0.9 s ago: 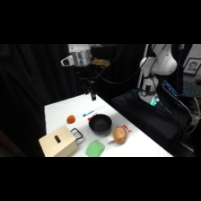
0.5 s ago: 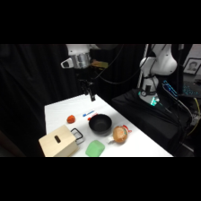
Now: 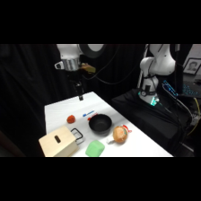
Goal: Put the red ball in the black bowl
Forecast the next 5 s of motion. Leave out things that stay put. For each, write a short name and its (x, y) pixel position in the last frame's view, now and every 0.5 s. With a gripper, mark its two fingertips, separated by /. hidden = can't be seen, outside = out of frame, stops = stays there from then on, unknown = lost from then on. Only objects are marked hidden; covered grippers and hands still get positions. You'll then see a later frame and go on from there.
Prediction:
red ball: (71, 119) (71, 119) (71, 119) (71, 119) (71, 119) (71, 119) (71, 119) (70, 119) (69, 115) (69, 107) (75, 103)
black robot gripper: (81, 100)/(77, 94) (72, 104)/(69, 99) (67, 109)/(64, 105) (66, 115)/(64, 112) (68, 118)/(66, 116) (70, 121)/(68, 119) (71, 122)/(68, 119) (70, 120)/(68, 118) (69, 116)/(67, 114) (69, 108)/(67, 105) (75, 103)/(73, 100)

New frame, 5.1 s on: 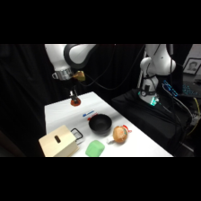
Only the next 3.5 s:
red ball: (76, 102) (86, 104) (91, 108) (96, 113) (100, 117) (100, 121) (101, 125) (101, 128)
black robot gripper: (76, 103)/(74, 100) (87, 104)/(84, 101) (92, 108)/(90, 106) (98, 113)/(95, 111) (102, 116)/(99, 114) (103, 116)/(98, 113) (104, 117)/(98, 112) (104, 117)/(98, 111)

